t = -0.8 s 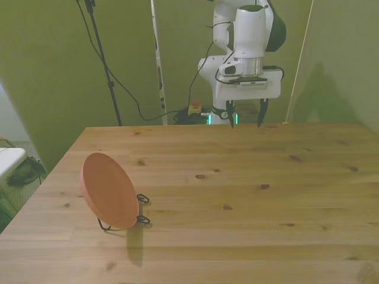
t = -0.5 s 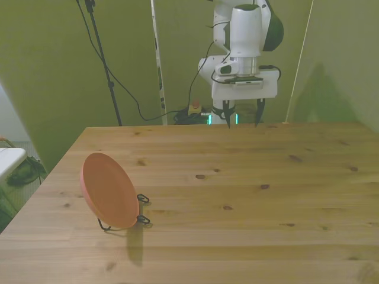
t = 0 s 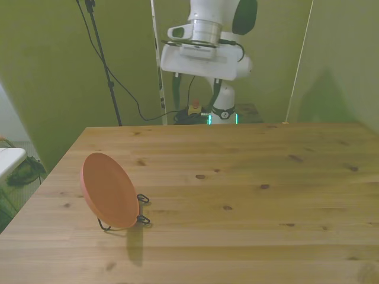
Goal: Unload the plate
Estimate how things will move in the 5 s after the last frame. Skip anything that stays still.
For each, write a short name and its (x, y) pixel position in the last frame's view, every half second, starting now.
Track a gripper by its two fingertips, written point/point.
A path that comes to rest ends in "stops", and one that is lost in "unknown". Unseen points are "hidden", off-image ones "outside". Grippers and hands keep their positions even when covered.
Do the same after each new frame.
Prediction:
orange plate: (110, 191) (110, 191) (110, 191) (110, 191) (110, 191) (110, 191) (111, 191) (109, 191) (150, 166) (194, 161) (220, 178)
gripper: (178, 107)/(207, 112) (138, 104)/(169, 111) (96, 122)/(126, 134) (74, 141)/(102, 156) (76, 152)/(104, 167) (79, 157)/(105, 170) (84, 163)/(100, 171) (91, 164)/(93, 165) (101, 136)/(101, 136) (191, 146)/(191, 146) (197, 173)/(197, 173)

